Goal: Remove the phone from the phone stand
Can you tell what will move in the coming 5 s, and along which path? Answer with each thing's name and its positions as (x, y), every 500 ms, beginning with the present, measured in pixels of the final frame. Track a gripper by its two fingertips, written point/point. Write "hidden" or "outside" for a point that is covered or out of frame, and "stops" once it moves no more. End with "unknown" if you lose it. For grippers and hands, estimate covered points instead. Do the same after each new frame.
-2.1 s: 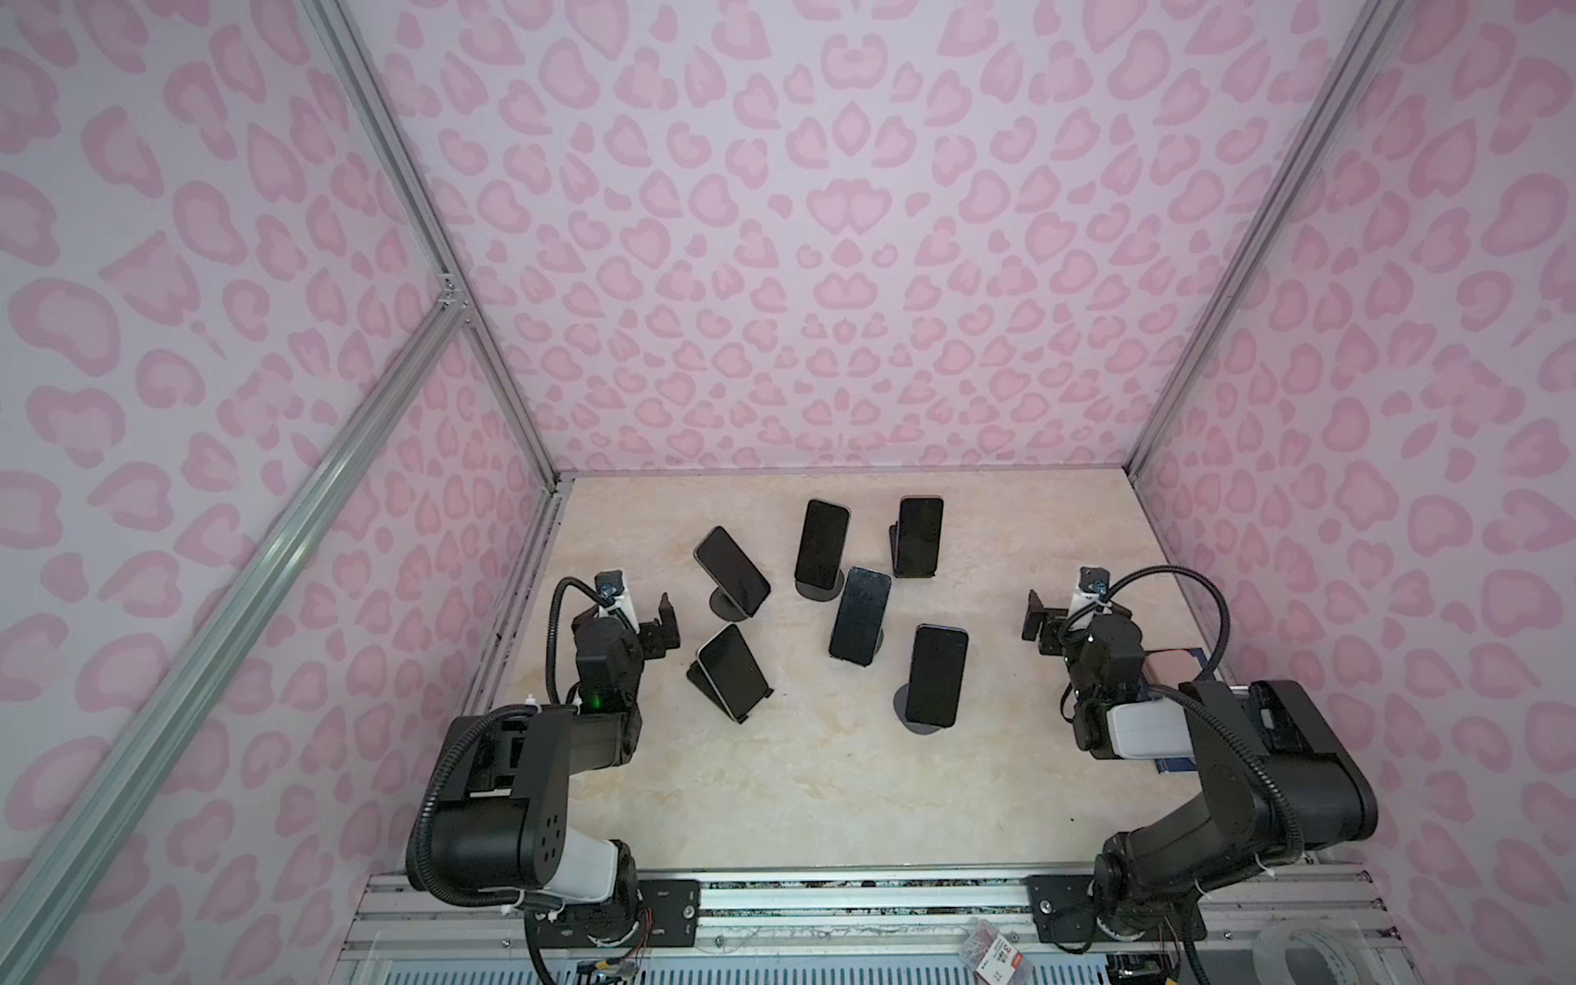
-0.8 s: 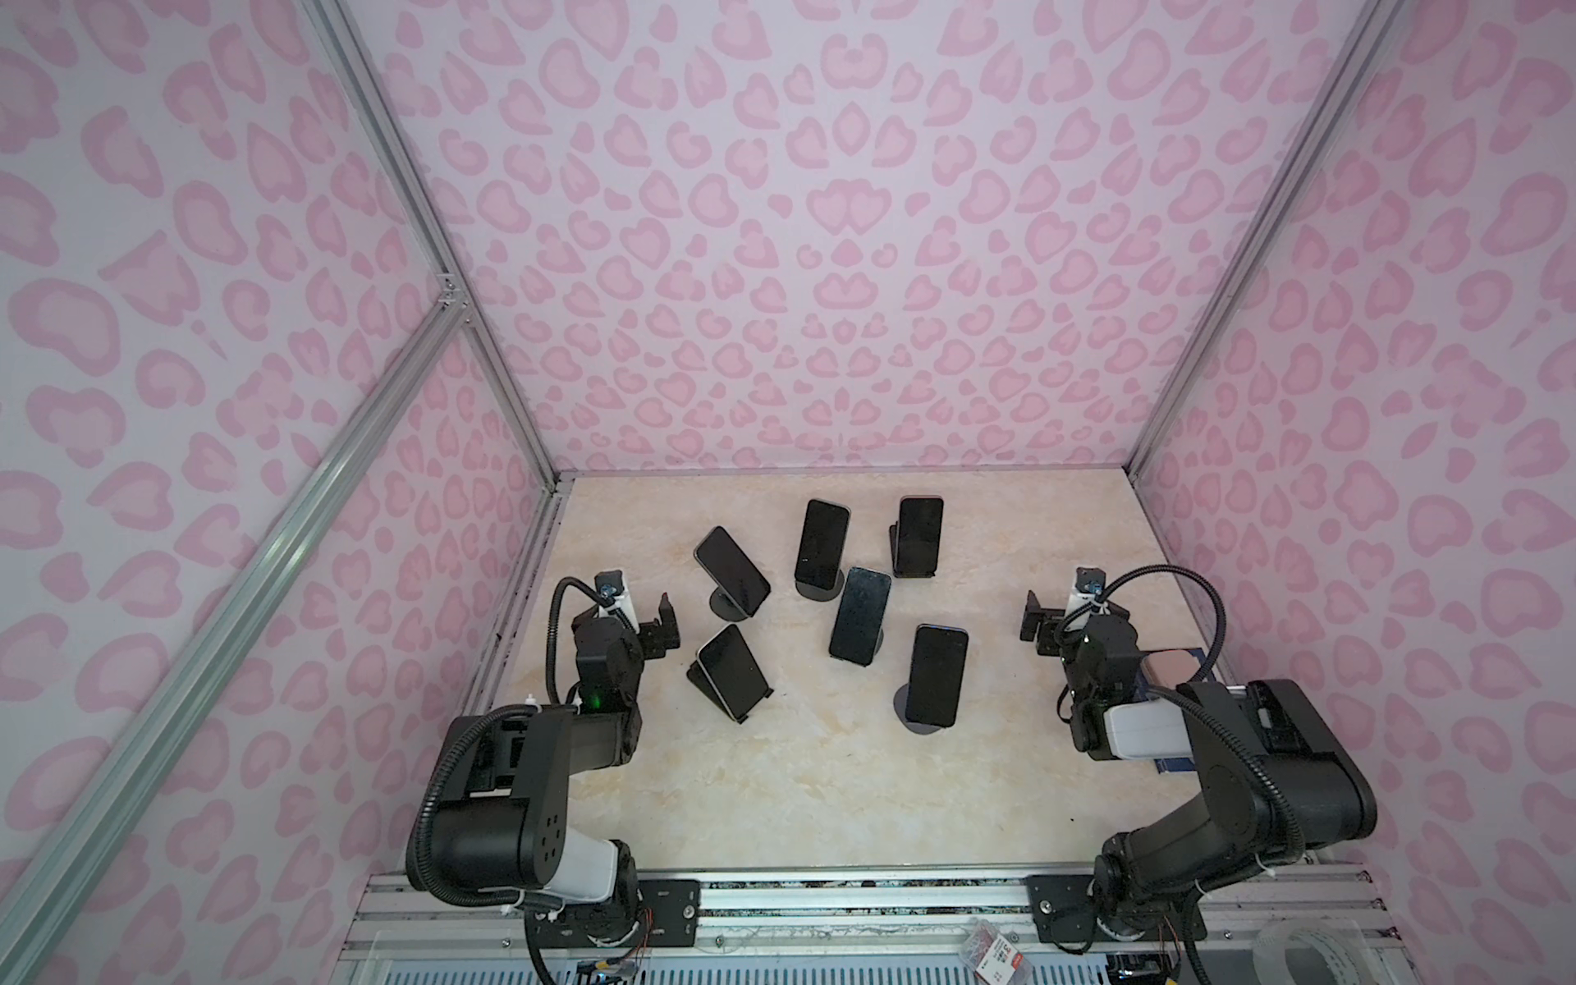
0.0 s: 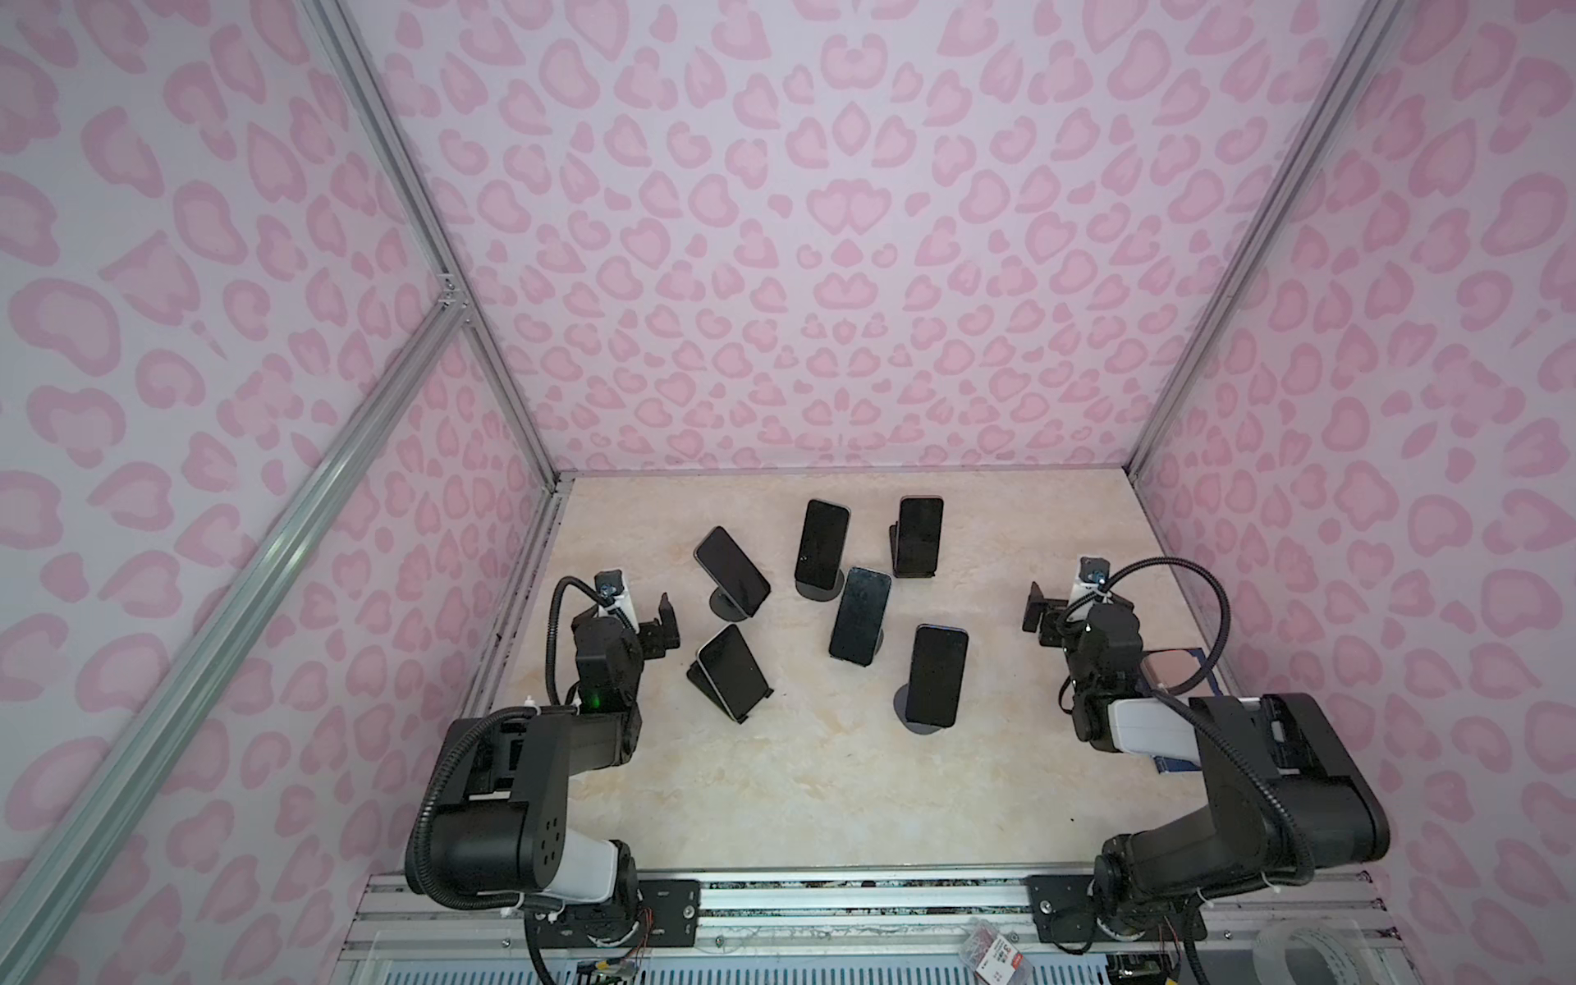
robot's left gripper: (605, 603)/(665, 597) (545, 505)/(617, 488) (543, 512)/(599, 474) (663, 462)/(708, 430) (747, 510)/(797, 490) (765, 545)/(812, 524) stops
robot's right gripper: (1034, 584)/(1098, 588) (1072, 472)/(1148, 490) (1072, 541)/(1130, 570) (1063, 582)/(1101, 601) (1012, 614)/(1072, 634) (940, 615)/(1011, 629) (914, 617)/(982, 629) (907, 624)/(975, 636) stops

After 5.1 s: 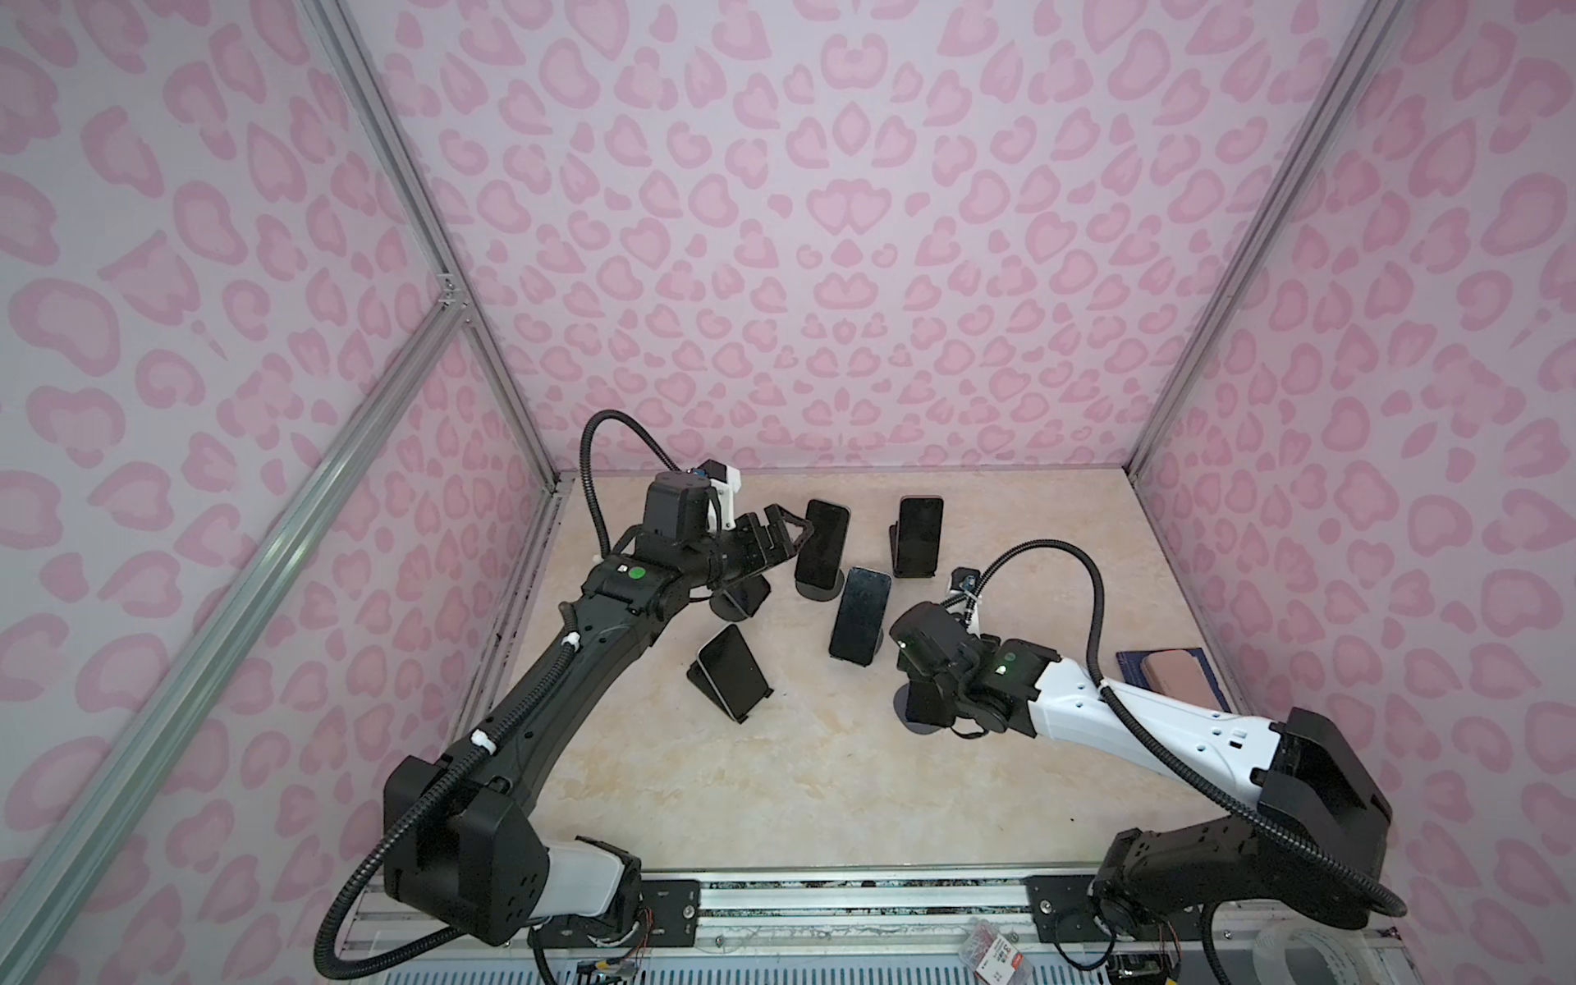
black phone: (936, 675) (936, 675) (936, 673) (942, 662) (964, 648) (997, 626) (1026, 615) (1030, 605) (1022, 611) (1007, 606) (1000, 598)
robot's left gripper: (768, 551)/(812, 528) (768, 551)/(812, 528) (768, 551)/(812, 529) (767, 549)/(811, 527) (766, 549)/(811, 527) (769, 548)/(813, 528) (791, 560)/(837, 543) (834, 592)/(885, 582) (841, 592)/(890, 583) (839, 590)/(889, 582) (830, 583)/(879, 574)
robot's right gripper: (912, 633)/(966, 642) (913, 637)/(962, 643) (915, 638)/(963, 644) (922, 624)/(971, 629) (943, 608)/(993, 614) (982, 582)/(1034, 589) (1012, 568)/(1065, 575) (1010, 567)/(1058, 572) (998, 575)/(1041, 580) (982, 574)/(1022, 576) (973, 568)/(1012, 569)

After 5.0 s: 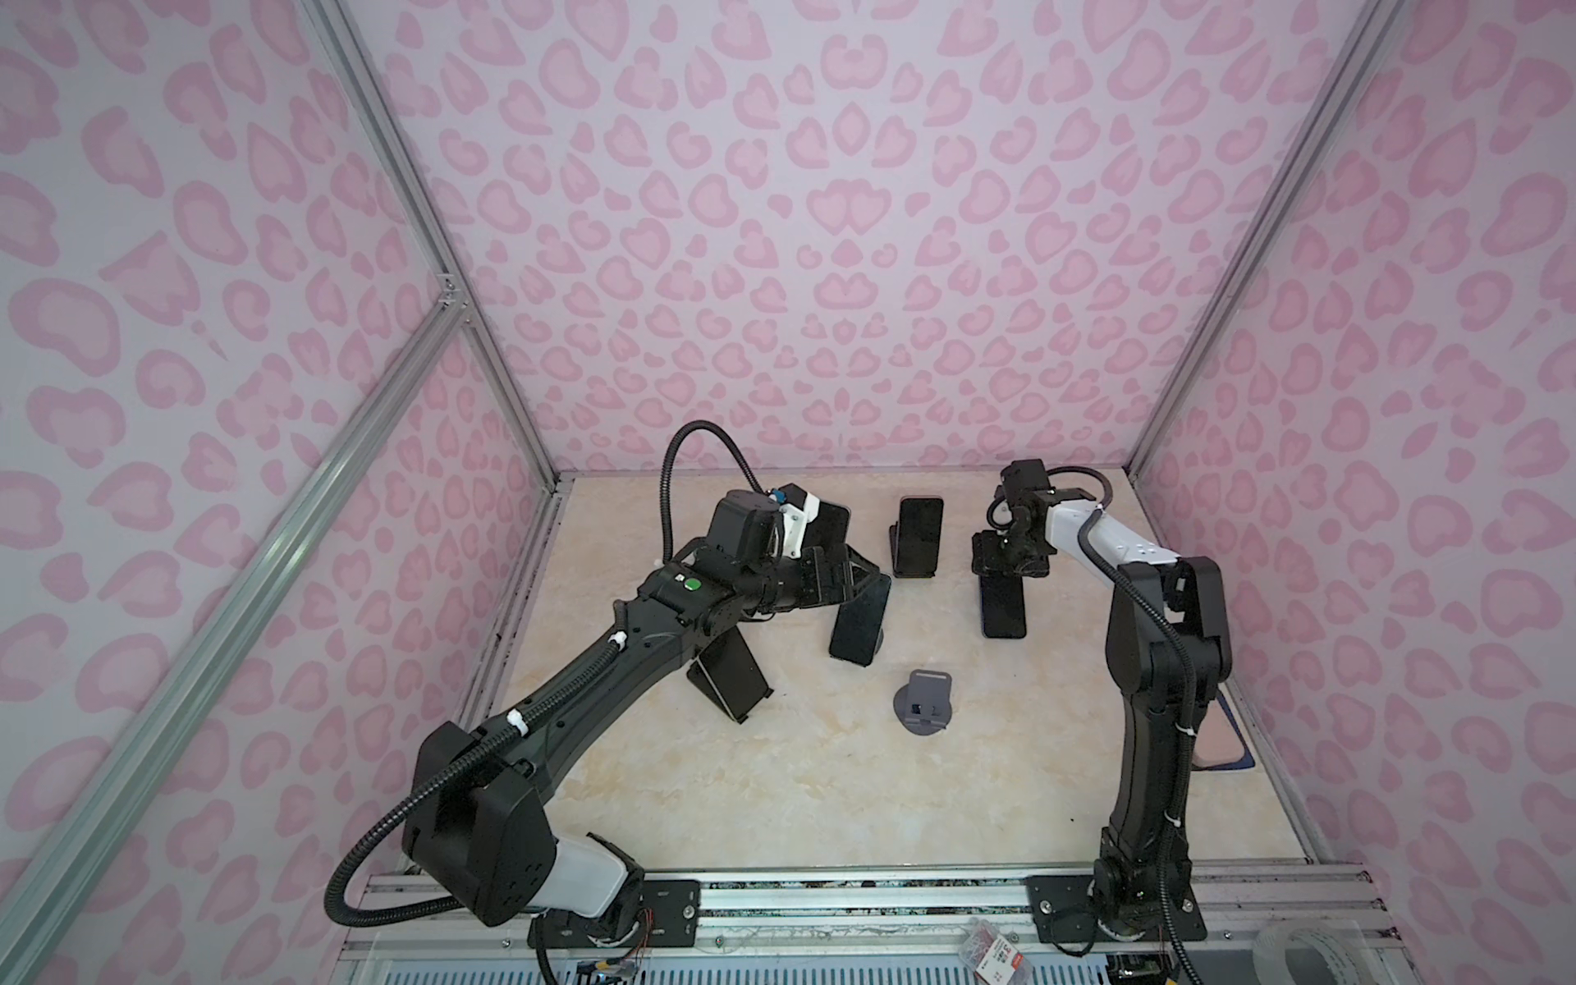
robot's left gripper: (830, 583)/(879, 574) (826, 578)/(875, 569) (819, 572)/(868, 562) (817, 570)/(866, 560) (816, 569)/(865, 559) (810, 561)/(860, 553) (779, 550)/(835, 542) (741, 543)/(802, 532) (755, 554)/(813, 541) stops
robot's right gripper: (973, 568)/(1012, 569) (970, 578)/(1008, 579) (966, 582)/(1007, 582) (959, 585)/(1000, 586) (954, 582)/(997, 584) (967, 560)/(1019, 569) (969, 600)/(1028, 605) (969, 632)/(1035, 642) (920, 665)/(986, 673) (896, 674)/(953, 681) (906, 681)/(958, 688)

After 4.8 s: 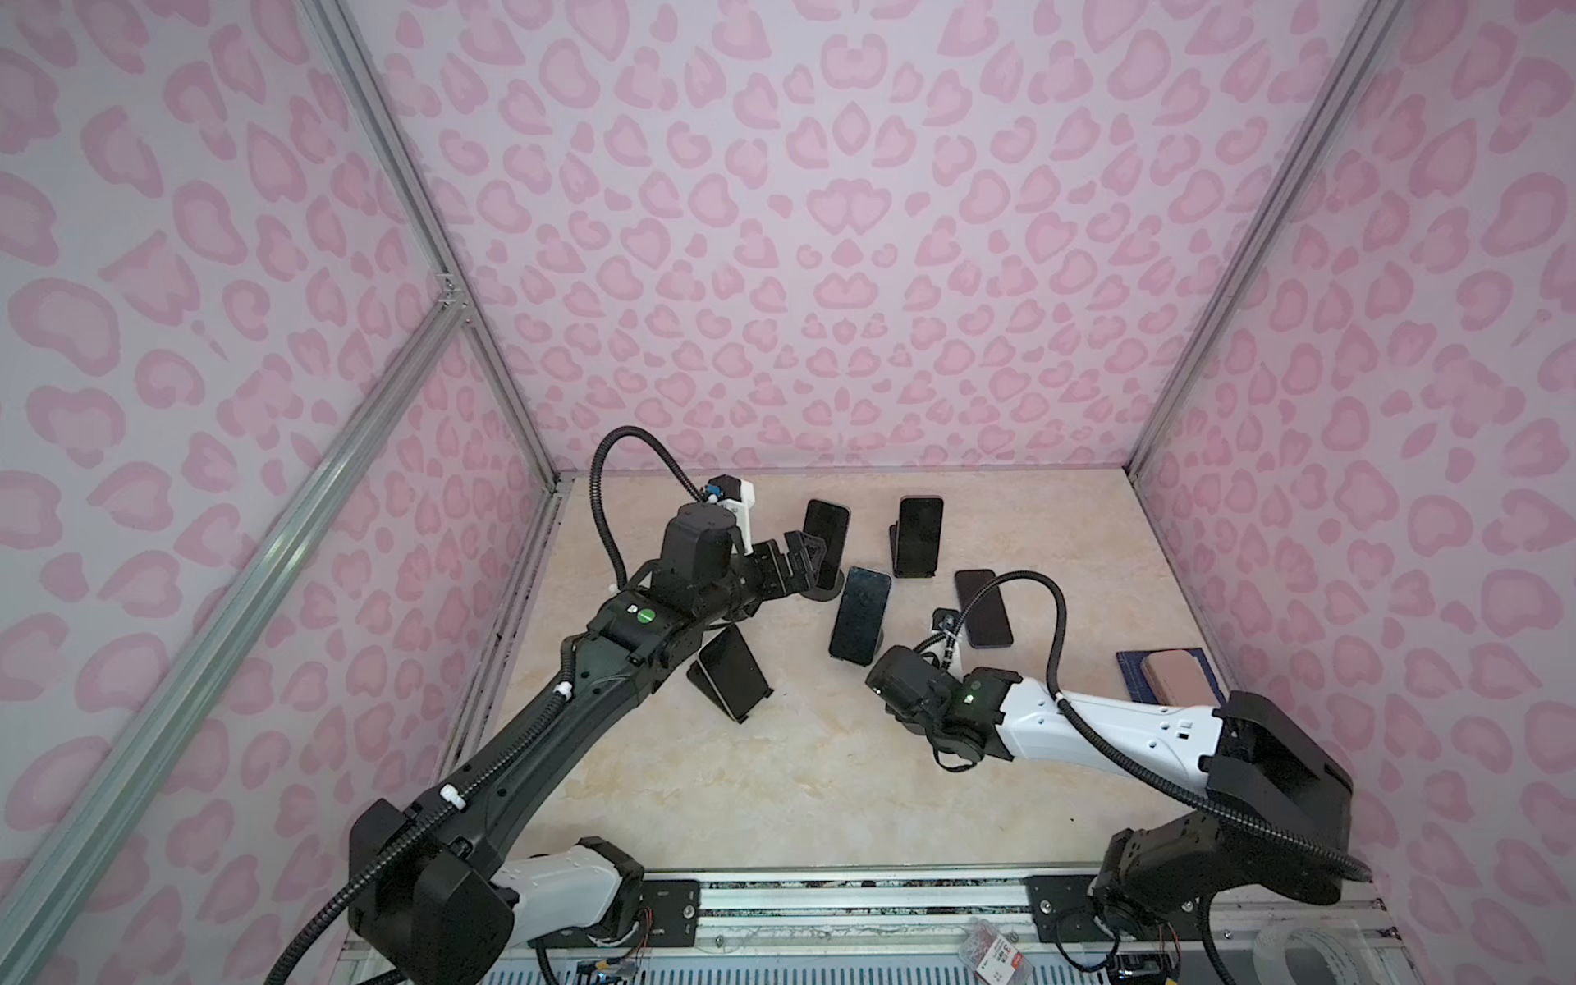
grey round-base phone stand: (923, 702) (923, 702) (923, 702) (929, 702) (931, 706) (934, 701) (970, 666) (1087, 580) (1121, 592) stops
robot's right gripper: (901, 678)/(955, 685) (906, 690)/(957, 693) (902, 690)/(957, 689) (920, 690)/(971, 691) (919, 684)/(964, 682) (923, 682)/(963, 680) (963, 633)/(1003, 636) (1095, 554)/(1130, 568) (1127, 568)/(1159, 585) (1116, 571)/(1169, 601) (1101, 530)/(1158, 560)

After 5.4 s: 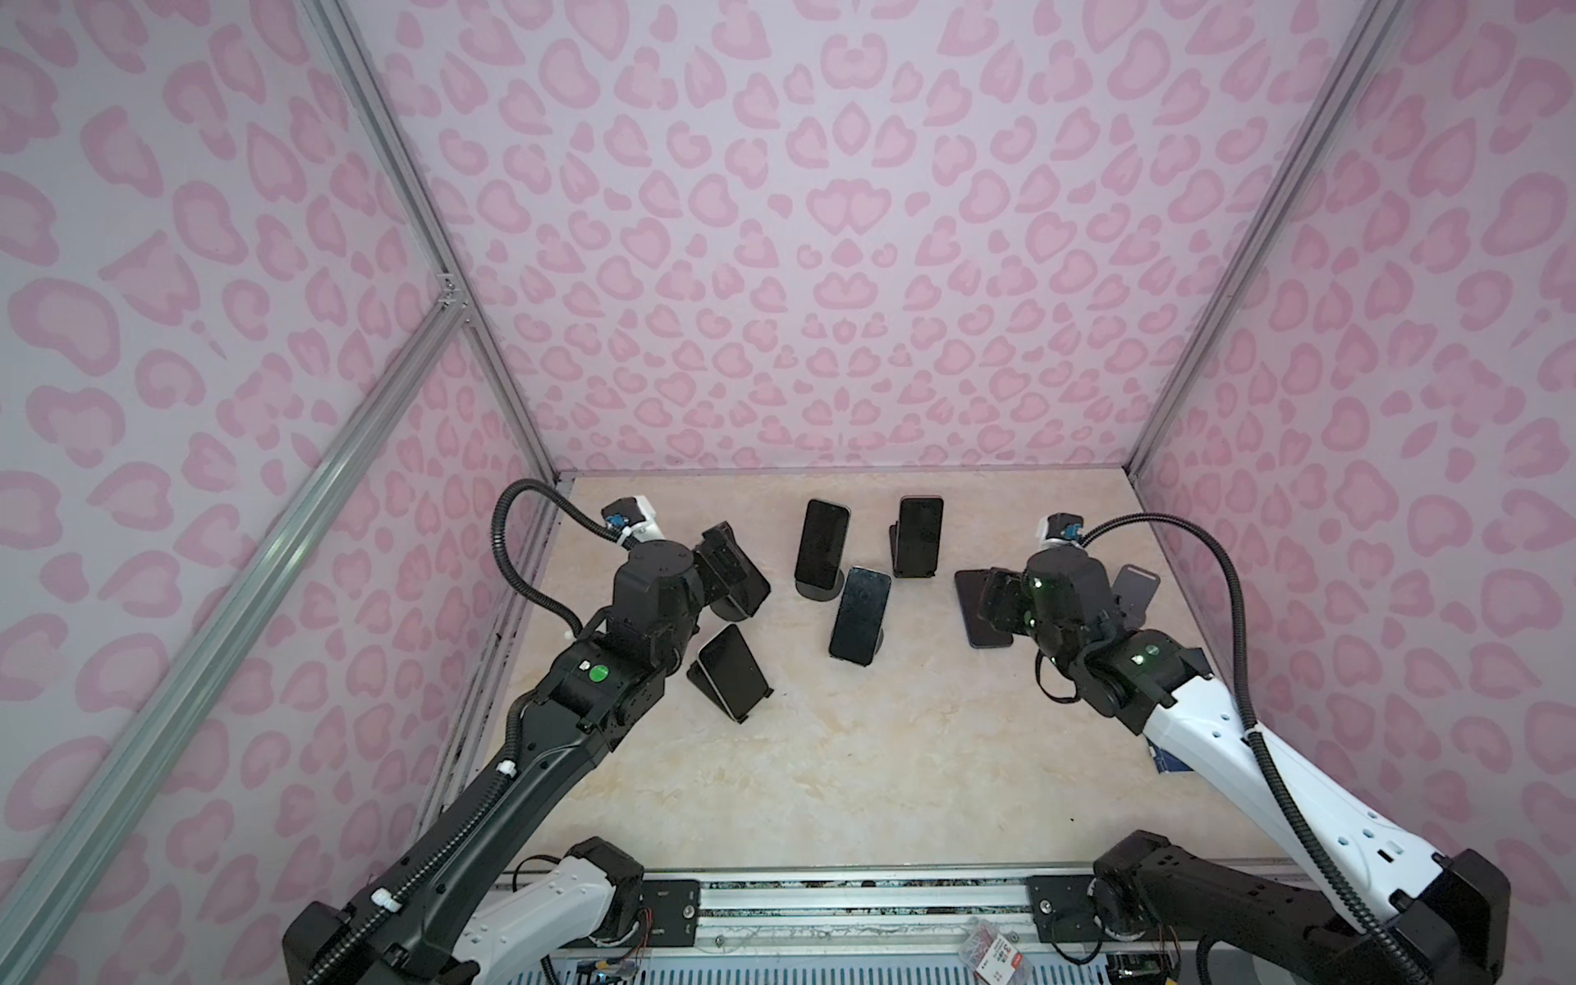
black phone: (731, 670) (731, 670) (731, 670) (731, 670) (731, 670) (731, 670) (731, 670) (731, 670) (731, 670) (737, 666) (770, 655)
robot's left gripper: (668, 557)/(728, 526) (637, 561)/(692, 522) (640, 563)/(690, 522) (635, 562)/(685, 520) (635, 564)/(686, 522) (615, 577)/(667, 534) (610, 599)/(661, 557) (613, 608)/(665, 567) (612, 608)/(665, 568) (613, 600)/(666, 561) (638, 592)/(690, 557)
robot's right gripper: (985, 574)/(1040, 584) (890, 600)/(954, 589) (809, 646)/(869, 613) (724, 650)/(778, 605) (706, 657)/(757, 612) (686, 652)/(736, 607) (683, 655)/(733, 613) (689, 665)/(729, 631) (688, 667)/(725, 635) (694, 664)/(731, 631) (723, 643)/(763, 611)

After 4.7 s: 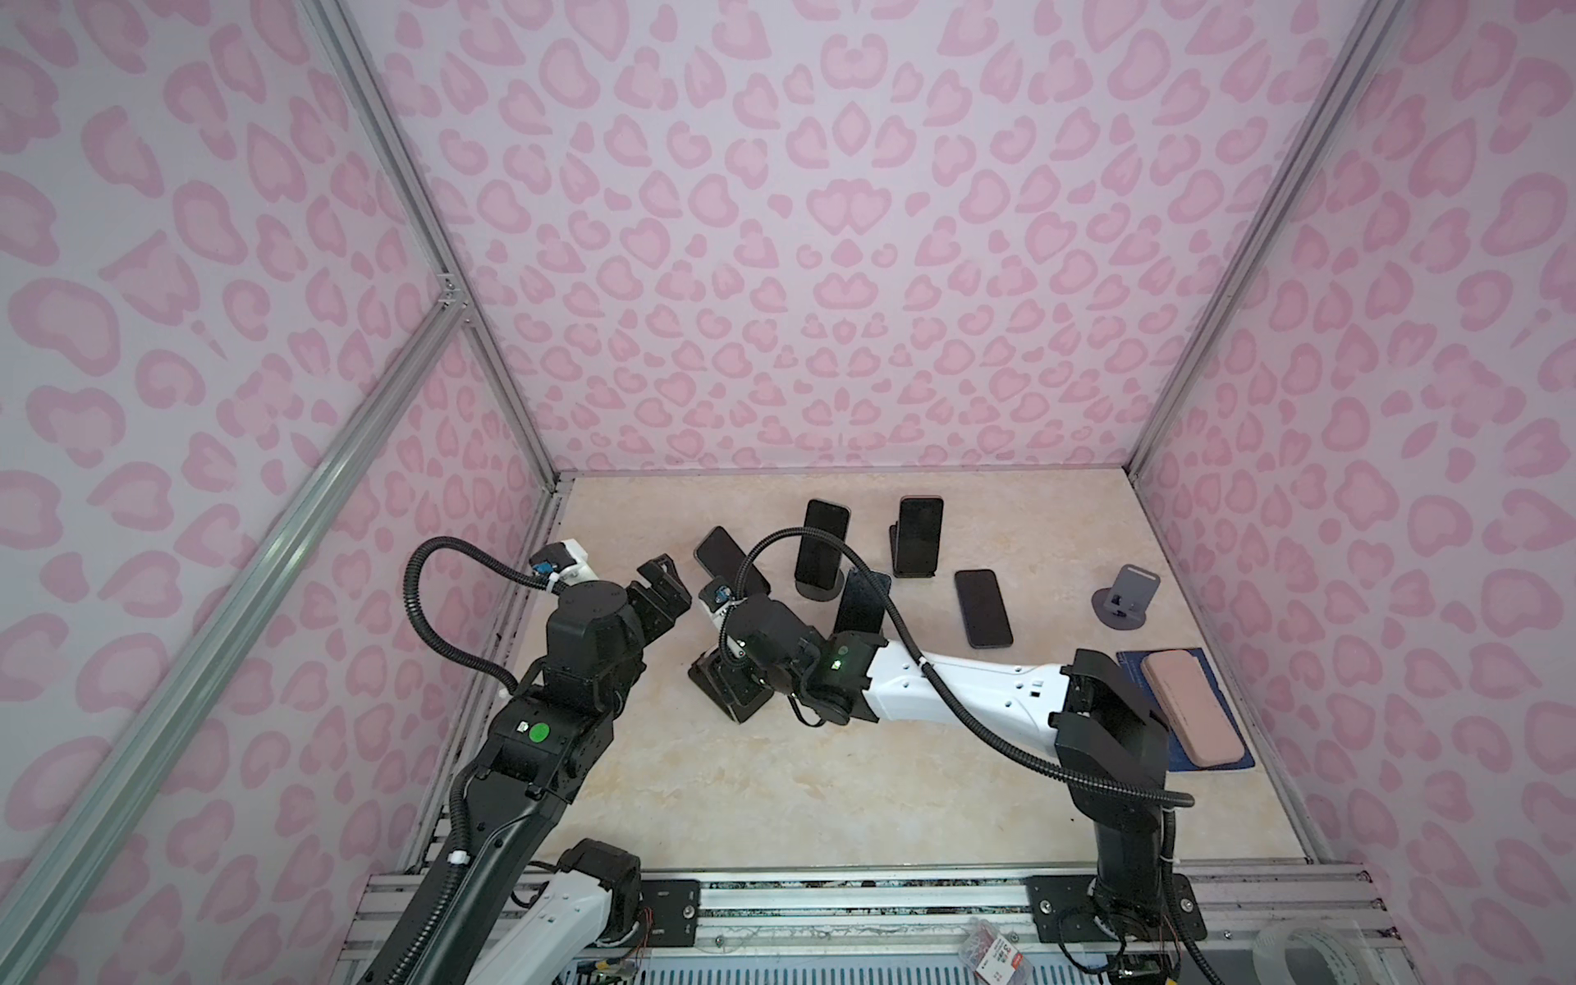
black phone: (739, 665) (785, 650) (904, 640) (948, 655) (943, 648) (936, 640) stops
robot's left gripper: (615, 597)/(668, 558) (655, 586)/(707, 553) (682, 586)/(732, 558) (699, 592)/(747, 564) (723, 601)/(771, 577) (730, 603)/(778, 579) (742, 605)/(790, 583) (743, 605)/(792, 583) (746, 603)/(794, 580) (745, 605)/(794, 582) (717, 631)/(770, 601)
robot's right gripper: (701, 664)/(738, 631) (752, 635)/(792, 604) (871, 622)/(916, 601) (922, 625)/(968, 616) (918, 619)/(962, 613) (910, 604)/(952, 600) (910, 604)/(951, 601) (911, 606)/(950, 605) (909, 606)/(948, 605) (908, 603)/(949, 602) (906, 594)/(953, 594)

